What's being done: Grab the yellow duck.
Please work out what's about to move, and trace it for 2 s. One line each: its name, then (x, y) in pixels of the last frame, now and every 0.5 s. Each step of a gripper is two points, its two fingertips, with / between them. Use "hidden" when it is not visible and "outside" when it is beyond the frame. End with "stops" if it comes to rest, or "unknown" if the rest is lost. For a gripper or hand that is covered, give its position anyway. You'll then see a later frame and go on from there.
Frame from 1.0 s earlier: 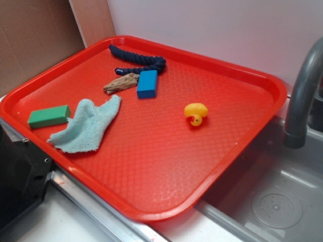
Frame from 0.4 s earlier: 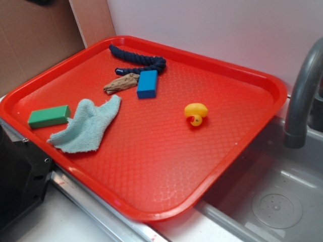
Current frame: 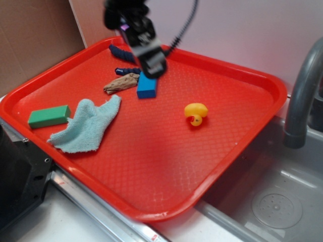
yellow rubber duck: (196, 113) (196, 113) (196, 113) (154, 73) (112, 33)
robot's right gripper: (146, 49)/(162, 73) (184, 88)/(199, 113) (202, 101)/(211, 121) (201, 101)/(205, 112) (143, 43)/(151, 50)

